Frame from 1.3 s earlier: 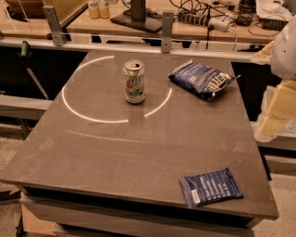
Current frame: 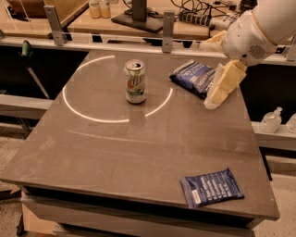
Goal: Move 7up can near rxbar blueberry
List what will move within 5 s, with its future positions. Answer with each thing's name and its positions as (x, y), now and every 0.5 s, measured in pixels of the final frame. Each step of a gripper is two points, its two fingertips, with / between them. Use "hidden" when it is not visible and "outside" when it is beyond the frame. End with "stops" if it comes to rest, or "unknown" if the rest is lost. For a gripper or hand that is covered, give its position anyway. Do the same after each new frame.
7up soda can: (135, 82) (135, 82) (135, 82) (135, 82) (126, 90) (136, 86) (155, 83) (179, 82) (199, 99) (211, 117) (222, 133)
robot gripper: (201, 46)/(209, 106) (177, 52)/(178, 101) (155, 53)/(152, 97) (134, 55)/(132, 97) (117, 76)/(123, 98) (127, 72)/(133, 93) (146, 70)/(152, 91) (169, 68)/(176, 90) (191, 84)/(198, 110) (203, 101)/(211, 129) (212, 116)/(222, 145)

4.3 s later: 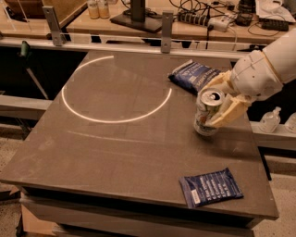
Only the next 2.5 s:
7up soda can: (208, 112) (218, 128) (222, 132) (224, 134) (226, 137) (226, 137)
robot gripper: (200, 96)/(208, 124) (209, 111)/(218, 140) (211, 115)/(222, 145) (214, 114)/(230, 154) (232, 108)/(257, 167) (247, 101)/(276, 171)

